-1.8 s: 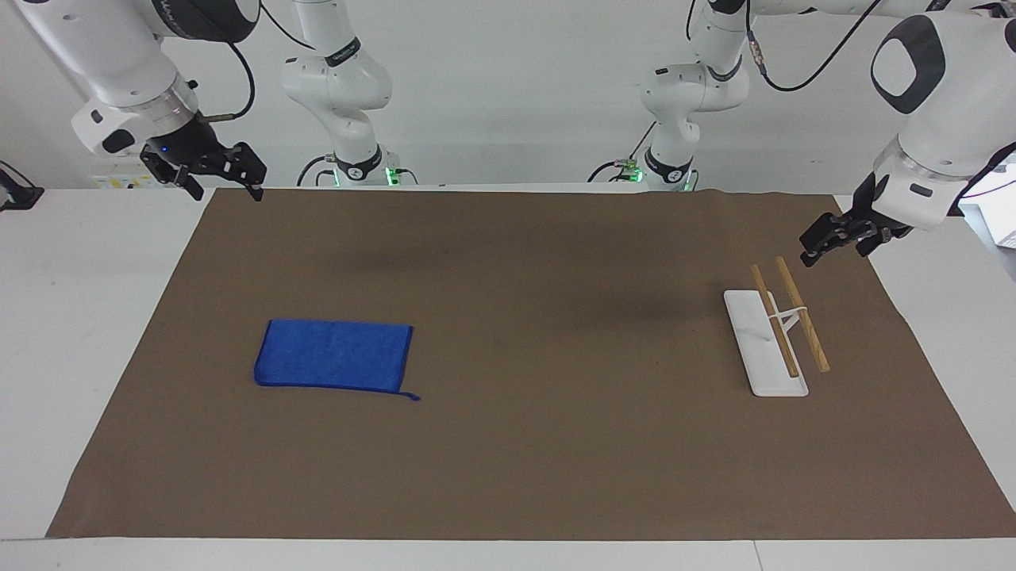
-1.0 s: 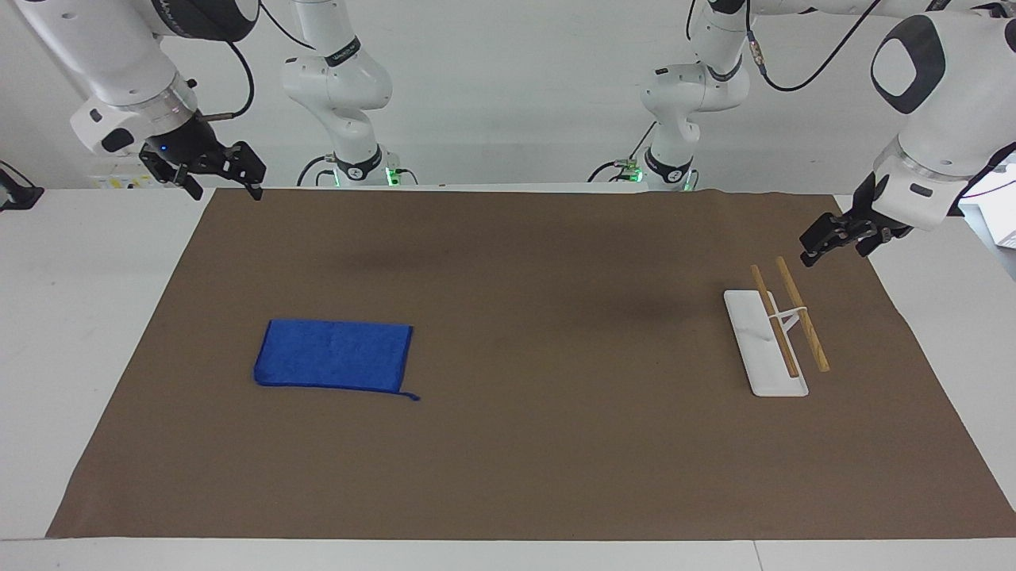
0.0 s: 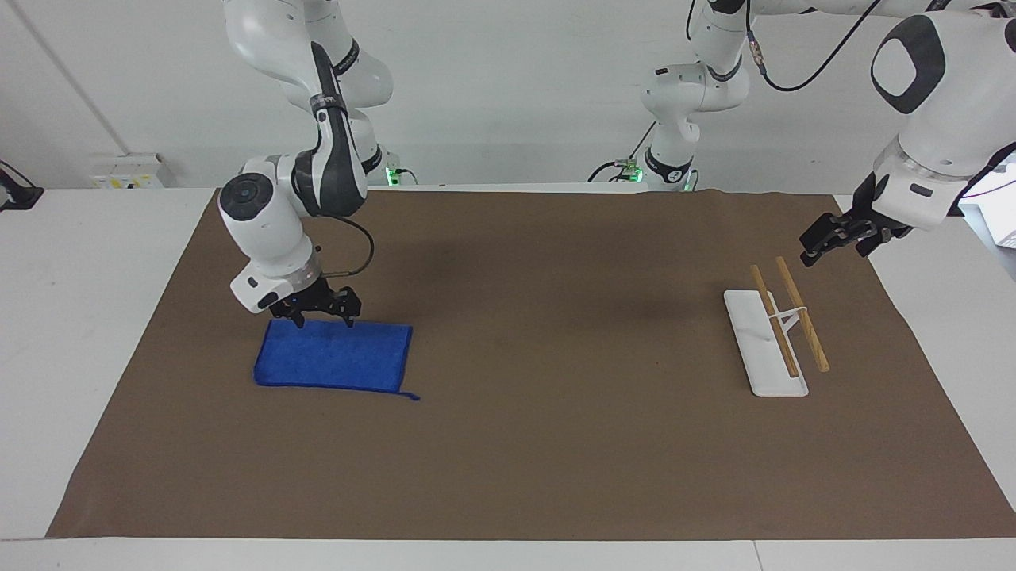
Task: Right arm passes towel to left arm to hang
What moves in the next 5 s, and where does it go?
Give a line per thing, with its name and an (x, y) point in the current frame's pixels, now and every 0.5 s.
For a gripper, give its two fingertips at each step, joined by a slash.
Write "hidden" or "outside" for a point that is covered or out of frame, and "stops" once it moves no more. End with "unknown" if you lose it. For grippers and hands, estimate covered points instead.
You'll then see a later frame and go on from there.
blue towel: (333, 355) (333, 355) (333, 355) (333, 352) (370, 355) (453, 335) (534, 316) (596, 292) stops
robot's left gripper: (809, 261)/(861, 251) (809, 261)/(861, 251) (809, 261)/(861, 251) (809, 261)/(861, 251) (809, 261)/(861, 251) (809, 261)/(860, 251) (781, 253)/(834, 246) (689, 272)/(731, 255) (663, 275)/(701, 257) (646, 298)/(674, 273) (632, 303)/(654, 274)
robot's right gripper: (304, 324)/(349, 324) (317, 329)/(358, 327) (320, 330)/(356, 329) (332, 331)/(340, 331) (359, 327)/(361, 327) (454, 302)/(456, 302) (537, 286)/(539, 287) (599, 259)/(600, 259) stops

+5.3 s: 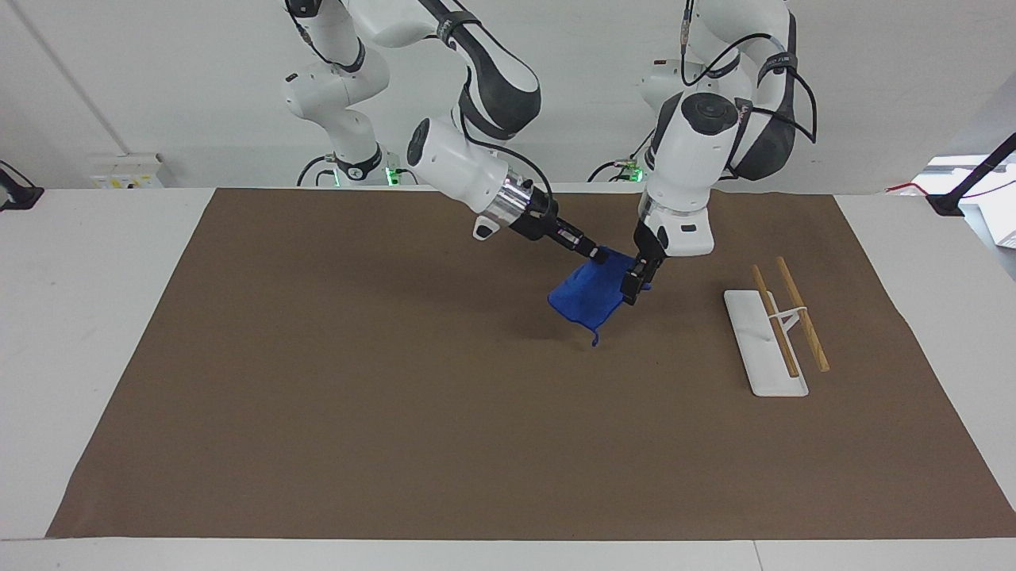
blue towel: (597, 290) (599, 290) (600, 291) (622, 309) (682, 314) (760, 326) (801, 344) (804, 348) (802, 349) (800, 349) (789, 358)
robot's left gripper: (629, 303)/(646, 280) (635, 299)/(641, 290) (641, 296)/(642, 295) (645, 296)/(645, 295) (714, 285)/(714, 284) (815, 297)/(815, 296) (866, 313)/(866, 313) (884, 319)/(884, 319) (881, 314)/(882, 313) (878, 310)/(880, 308) (877, 308)/(896, 291)
robot's right gripper: (603, 258)/(604, 259) (604, 259)/(606, 259) (604, 259)/(606, 260) (596, 256)/(609, 263) (520, 296)/(556, 299) (348, 328)/(395, 328) (226, 254)/(282, 262) (181, 181)/(239, 189) (175, 184)/(235, 190) stops

